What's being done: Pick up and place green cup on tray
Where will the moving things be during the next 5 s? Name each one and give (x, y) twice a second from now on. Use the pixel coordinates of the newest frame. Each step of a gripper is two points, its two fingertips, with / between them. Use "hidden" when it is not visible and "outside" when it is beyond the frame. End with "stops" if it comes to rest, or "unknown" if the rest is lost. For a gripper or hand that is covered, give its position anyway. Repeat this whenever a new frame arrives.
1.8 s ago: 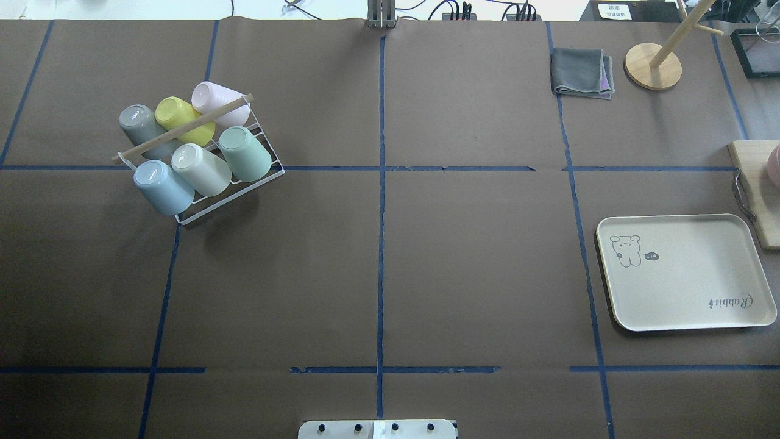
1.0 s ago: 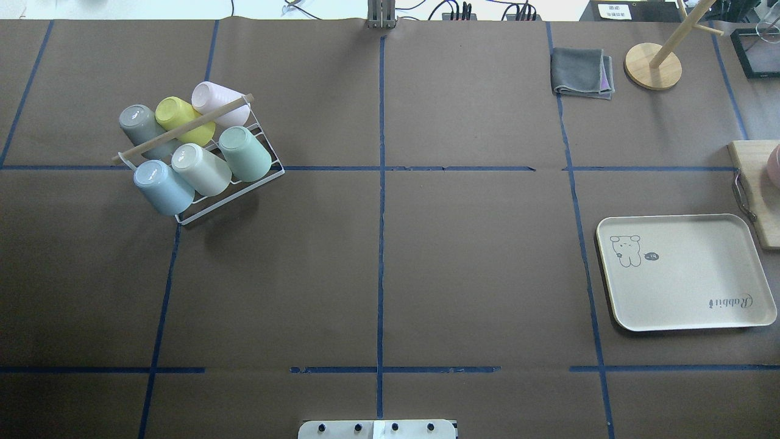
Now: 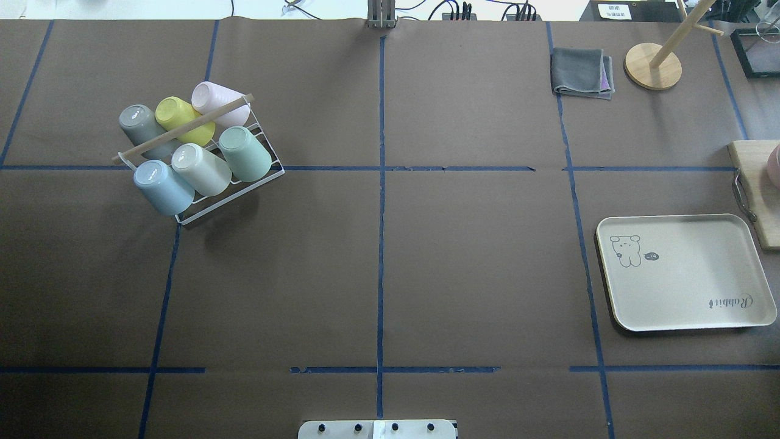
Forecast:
cream rabbit tray: (685, 272) (685, 272) (685, 272) (685, 272) (685, 272) (685, 272) (685, 272) (685, 272) (687, 273) (678, 269) (649, 248)
robot's right gripper: outside outside (777, 243)/outside (750, 254)/outside (743, 269)/(779, 266) (748, 274)/outside (752, 275)/(777, 274) (756, 274)/(772, 273) (762, 273)/(767, 273) (760, 266)/(762, 266) (732, 250)/(734, 250)

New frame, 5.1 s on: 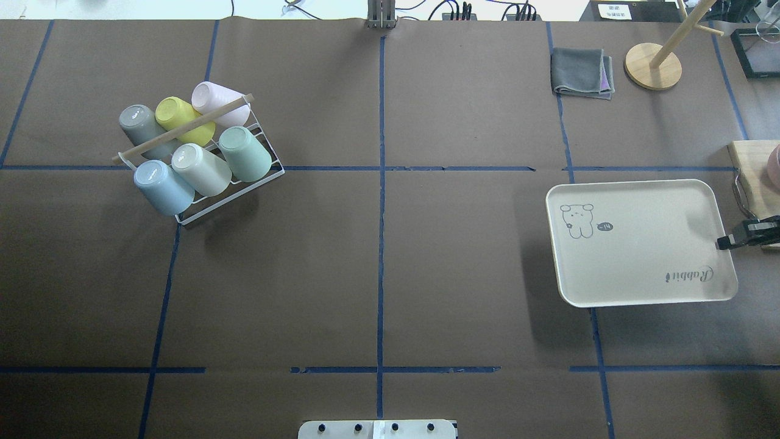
cream rabbit tray: (641, 243) (566, 220) (487, 233) (414, 232) (394, 241) (382, 252) (373, 260) (376, 260) stops
robot's right gripper: (720, 243)/(722, 243) (649, 227)/(650, 228) (569, 239)/(571, 240) (500, 242)/(502, 243) (463, 262)/(465, 263) (461, 267)/(463, 268) (455, 267)/(457, 268) (458, 268)/(460, 268) (461, 268)/(463, 268) (462, 267)/(466, 268) (456, 256)/(485, 261)

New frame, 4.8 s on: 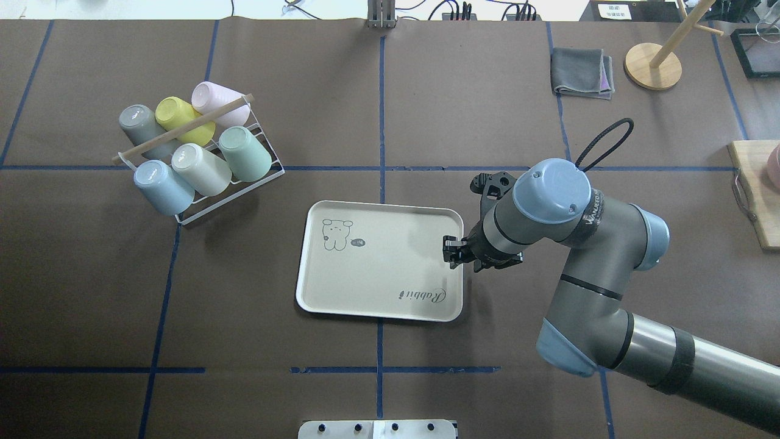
robot's left gripper: outside outside outside (37, 111)/(79, 156) (113, 125)/(146, 179) (183, 124)/(203, 180) (236, 122)/(240, 178) (273, 120)/(257, 170) (281, 131)/(252, 170) (268, 147)/(236, 183) (274, 156)/(242, 190)
robot's right gripper: (456, 263)/(475, 266) (474, 240)/(519, 249) (519, 224)/(565, 234) (531, 223)/(577, 233) (553, 209)/(600, 220) (610, 193)/(657, 202) (639, 192)/(687, 199) (653, 195)/(701, 203) (664, 201)/(713, 210) (669, 200)/(718, 210) (677, 195)/(725, 206)

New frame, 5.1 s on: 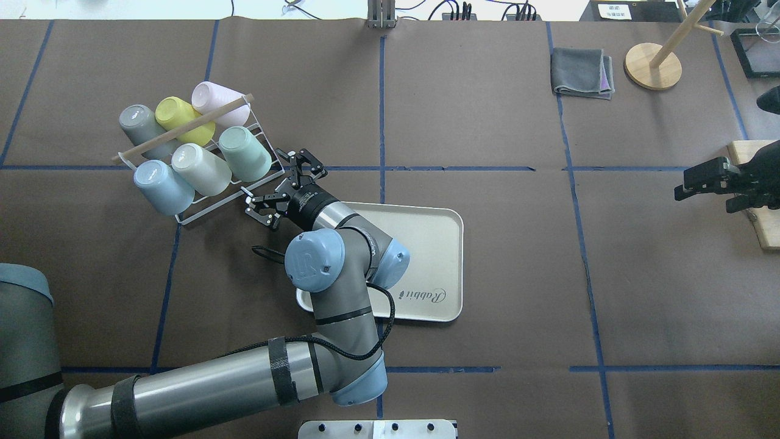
green cup: (245, 152) (245, 152) (245, 152) (245, 152) (244, 151) (244, 144) (243, 133) (222, 115) (222, 105) (261, 107) (297, 131)
robot's left gripper: (276, 154)/(244, 188) (278, 147)/(245, 180) (266, 140)/(235, 173) (262, 140)/(231, 172) (259, 140)/(231, 170) (255, 139)/(232, 164) (256, 125)/(235, 149) (235, 109)/(213, 136) (233, 88)/(219, 124) (275, 89)/(292, 126) (311, 102)/(346, 123)
robot's right gripper: (678, 195)/(727, 206) (680, 195)/(729, 206) (679, 194)/(728, 206) (680, 195)/(729, 206) (679, 196)/(728, 207) (681, 194)/(730, 206) (693, 189)/(741, 203) (693, 189)/(741, 203) (693, 189)/(741, 203) (697, 188)/(745, 202) (718, 184)/(767, 198)

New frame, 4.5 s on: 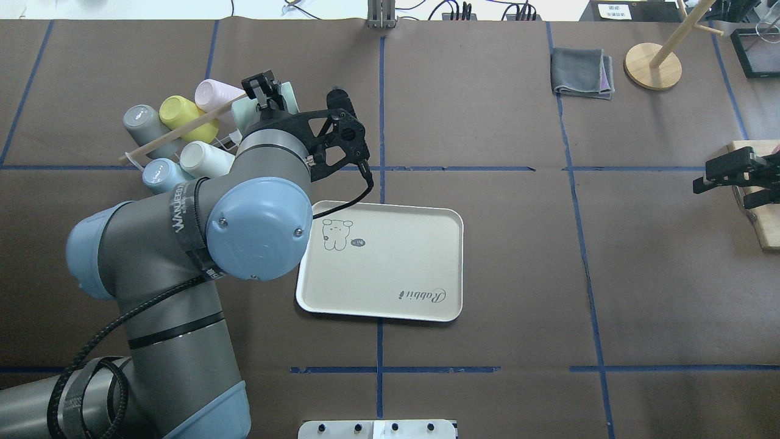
green cup: (263, 107) (300, 133) (336, 158) (358, 193) (363, 227) (368, 241) (375, 242) (380, 243) stops
robot's left gripper: (277, 89)/(296, 126) (315, 104)/(350, 124) (345, 141)/(378, 156) (343, 188)/(372, 202) (352, 224)/(380, 239) (356, 232)/(385, 247) (364, 233)/(392, 248) (370, 234)/(398, 249) stops
robot's right gripper: (697, 188)/(745, 202) (720, 184)/(769, 197) (727, 185)/(776, 198) stops

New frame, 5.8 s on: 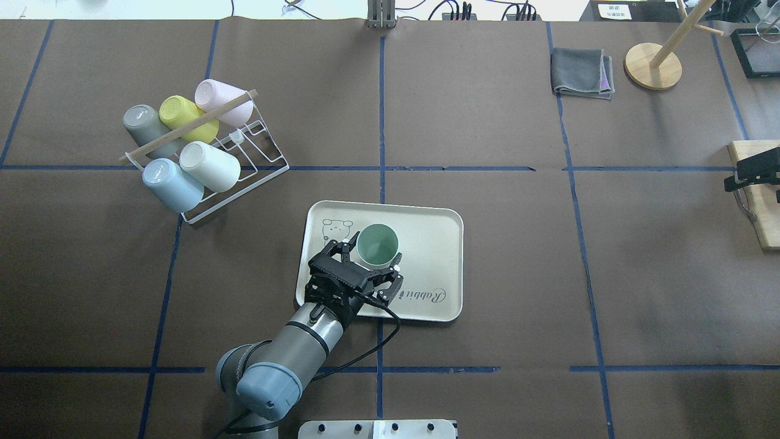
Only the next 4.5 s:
robot's left gripper: (363, 236)/(398, 255) (362, 234)/(403, 257) (379, 211)/(426, 241) (347, 158)/(399, 187) (296, 114)/(349, 136) (226, 84)/(278, 105) (105, 110)/(162, 126) outside/(8, 136) outside outside
robot's right gripper: (729, 186)/(778, 197) (729, 186)/(777, 196) (728, 186)/(777, 196) (732, 183)/outside (743, 176)/outside (745, 174)/outside (745, 174)/outside (755, 175)/outside outside outside

